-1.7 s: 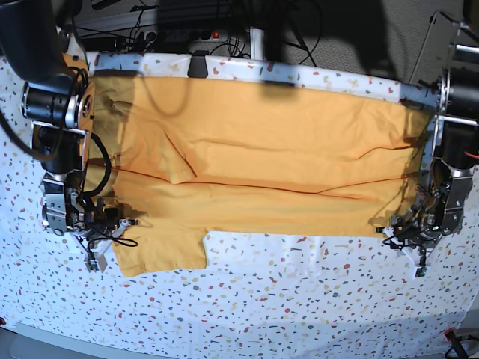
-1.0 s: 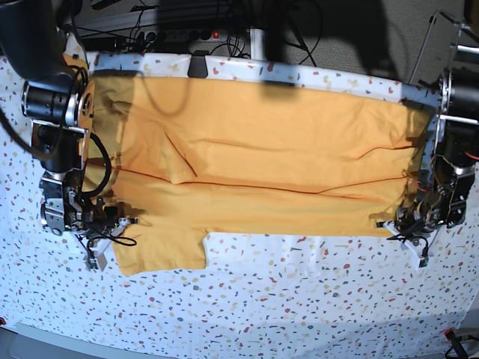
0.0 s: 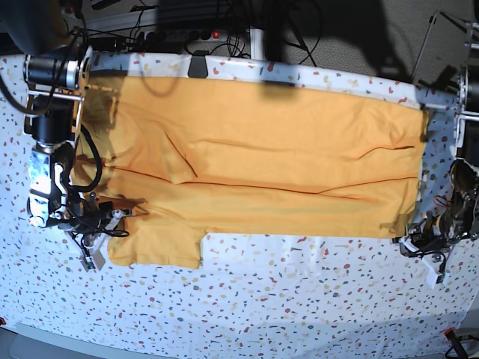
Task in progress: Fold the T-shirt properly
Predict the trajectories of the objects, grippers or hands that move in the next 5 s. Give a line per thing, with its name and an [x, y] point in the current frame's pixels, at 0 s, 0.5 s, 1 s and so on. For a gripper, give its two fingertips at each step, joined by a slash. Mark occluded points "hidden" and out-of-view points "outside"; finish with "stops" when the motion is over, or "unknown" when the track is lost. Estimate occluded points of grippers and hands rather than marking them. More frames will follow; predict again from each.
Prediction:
orange T-shirt: [238, 164] [238, 164] [238, 164] [238, 163] [239, 156] [239, 145] [238, 142] [238, 139] stops
robot's left gripper: [413, 248]/[402, 249] [396, 236]/[386, 238] [388, 235]/[387, 235] [391, 250]/[391, 250] [396, 222]/[396, 221] [406, 199]/[405, 198] [407, 156]/[406, 155] [411, 154]/[411, 154] [410, 143]/[409, 143] [419, 148]/[400, 138] [442, 192]/[422, 186]
robot's right gripper: [126, 237]/[125, 237] [126, 236]/[125, 236] [127, 236]/[126, 236] [120, 243]/[119, 243] [105, 227]/[104, 227] [102, 189]/[101, 189] [109, 149]/[108, 149] [88, 149]/[87, 150] [93, 126]/[93, 127] [104, 115]/[85, 124] [99, 152]/[80, 163]

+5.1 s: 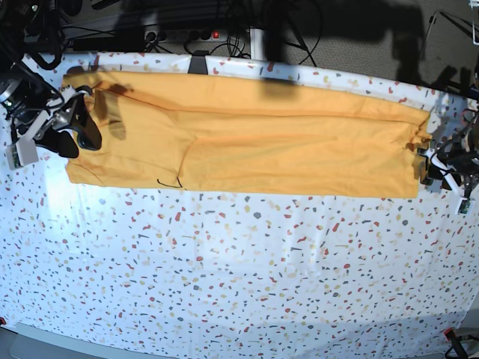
orange T-shirt: [238, 136] [238, 136] [236, 136] [236, 135] [230, 135] [202, 135] [188, 133] stops
robot's left gripper: [440, 184]/[422, 179] [417, 149]/[403, 146] [402, 144]/[390, 142] [398, 146]/[397, 146] [369, 160]/[368, 159] [296, 169]/[294, 169] [237, 148]/[236, 147] [223, 156]/[208, 146] [235, 190]/[219, 175] [259, 162]/[241, 150] [266, 156]/[247, 144]
robot's right gripper: [101, 151]/[81, 163] [102, 150]/[82, 162] [102, 149]/[82, 161] [102, 149]/[82, 160] [102, 148]/[82, 160] [105, 148]/[85, 159] [105, 148]/[85, 160] [104, 153]/[84, 164] [100, 170]/[80, 181] [96, 172]/[75, 183] [81, 169]/[64, 171]

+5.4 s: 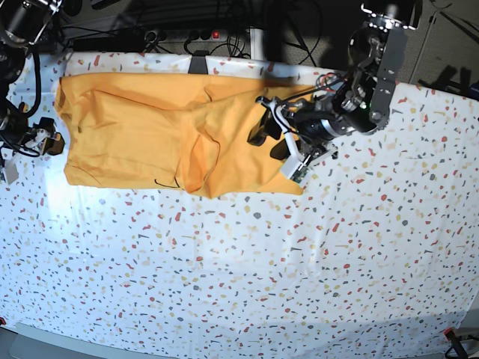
robot's left gripper: [270, 152]/[251, 139] [270, 152]/[251, 139] [264, 153]/[246, 140] [234, 141]/[217, 127] [211, 134]/[194, 118] [204, 147]/[187, 131] [219, 155]/[200, 138] [236, 173]/[218, 155] [216, 165]/[199, 148] [165, 138]/[150, 119] [190, 190]/[175, 171]
robot's right gripper: [62, 159]/[46, 160] [72, 139]/[62, 135] [85, 137]/[78, 133] [81, 140]/[74, 135] [69, 150]/[61, 144] [71, 140]/[60, 133] [66, 144]/[54, 137] [66, 144]/[54, 137] [66, 144]/[54, 137] [67, 145]/[54, 138] [73, 143]/[62, 136]

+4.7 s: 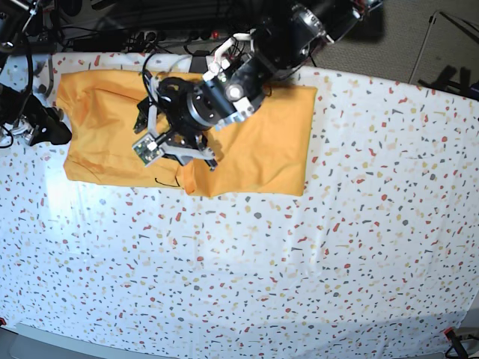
orange T-shirt: [186, 132] [186, 132] [186, 132] [186, 132] [187, 136] [188, 139] [189, 142] [185, 176] [204, 194] [219, 204] [242, 212]
robot's left gripper: [159, 153]/[144, 134] [218, 190]/[203, 172] [233, 177]/[217, 159] [232, 171]/[216, 154] [232, 171]/[216, 154] [232, 166]/[216, 149] [240, 157]/[225, 141] [238, 188]/[226, 172] [251, 219]/[239, 202] [288, 275]/[272, 260] [387, 234]/[372, 223]
robot's right gripper: [66, 147]/[54, 140] [76, 137]/[64, 131] [81, 139]/[70, 132] [90, 143]/[78, 137] [80, 147]/[65, 141] [94, 135]/[89, 133] [86, 167]/[85, 167] [80, 201]/[79, 200] [117, 231]/[117, 231] [161, 266]/[161, 266] [230, 268]/[228, 268]

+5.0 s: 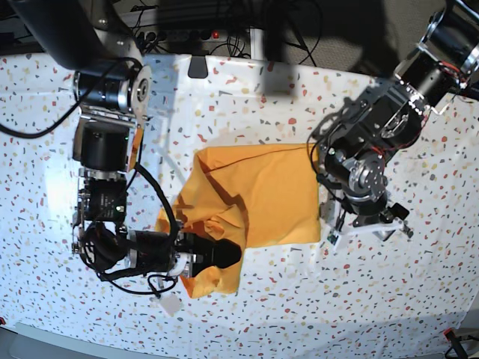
orange T-shirt: [242, 212] [263, 210] [264, 210] [265, 206] [266, 202] [266, 202] [266, 202] [266, 202] [266, 202] [269, 200] [282, 194]
robot's left gripper: [387, 234]/[372, 223] [385, 202]/[370, 190] [384, 202]/[370, 191] [387, 203]/[372, 192] [383, 213]/[368, 202] [369, 210]/[353, 198] [374, 211]/[358, 200] [378, 267]/[360, 256] [259, 242]/[236, 229] [284, 190]/[266, 178] [332, 192]/[316, 179]
robot's right gripper: [230, 268]/[228, 268] [284, 264]/[283, 264] [286, 258]/[283, 259] [347, 217]/[332, 229] [285, 284]/[264, 293] [309, 203]/[291, 215] [346, 209]/[331, 223] [281, 316]/[260, 323] [253, 278]/[232, 285] [249, 255]/[230, 261] [253, 201]/[236, 211]

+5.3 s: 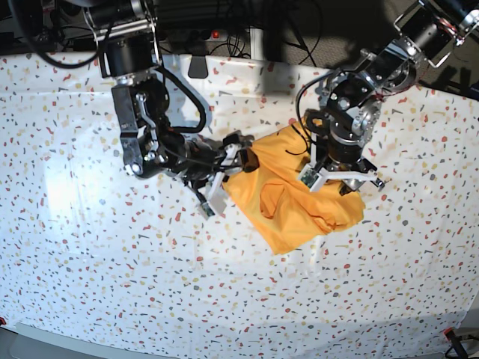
orange T-shirt: [295, 188] [290, 193] [288, 194] [287, 194] [286, 194] [285, 194] [277, 203] stops
robot's left gripper: [342, 194]/[327, 181] [349, 220]/[335, 207] [349, 224]/[335, 211] [350, 222]/[335, 209] [350, 222]/[335, 208] [350, 222]/[335, 208] [350, 222]/[335, 209] [350, 222]/[335, 209] [351, 222]/[336, 209] [361, 253]/[345, 240] [326, 265]/[306, 251]
robot's right gripper: [268, 160]/[251, 173] [265, 167]/[246, 186] [309, 240]/[289, 257] [308, 232]/[289, 243] [280, 256]/[260, 270] [289, 211]/[273, 228] [254, 272]/[234, 287] [294, 245]/[277, 262] [248, 254]/[232, 271] [251, 296]/[228, 308] [234, 261]/[214, 276]

